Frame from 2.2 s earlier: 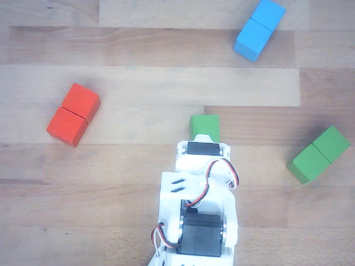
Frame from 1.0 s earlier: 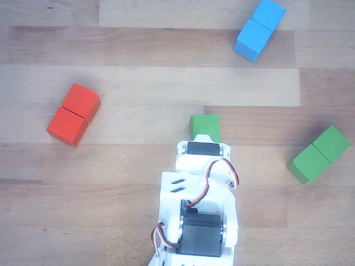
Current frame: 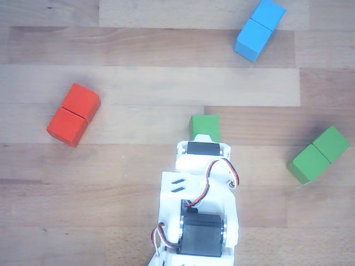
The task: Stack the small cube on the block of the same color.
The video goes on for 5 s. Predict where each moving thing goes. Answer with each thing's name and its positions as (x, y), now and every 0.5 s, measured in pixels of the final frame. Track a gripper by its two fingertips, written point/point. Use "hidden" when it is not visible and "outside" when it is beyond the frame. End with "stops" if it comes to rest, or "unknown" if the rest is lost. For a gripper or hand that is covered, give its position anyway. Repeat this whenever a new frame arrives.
white robot gripper: (203, 135)/(203, 140) (209, 109)/(209, 119) (209, 109)/(207, 124) (207, 117)/(206, 144) (207, 109)/(206, 145) (207, 112)/(205, 143) (206, 116)/(205, 142) (206, 115)/(205, 138) (226, 102)/(222, 127) (295, 101)/(283, 125) (335, 123)/(316, 143)

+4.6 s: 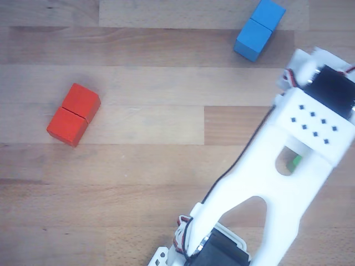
white robot gripper: (311, 101)/(297, 125) (341, 128)/(321, 147) (335, 139)/(316, 157) (333, 142)/(314, 160) (334, 140)/(314, 160) (340, 135)/(314, 160) (328, 116)/(305, 143) (261, 74)/(253, 106) (201, 89)/(200, 117) (199, 113)/(199, 122) (198, 125)/(198, 132)

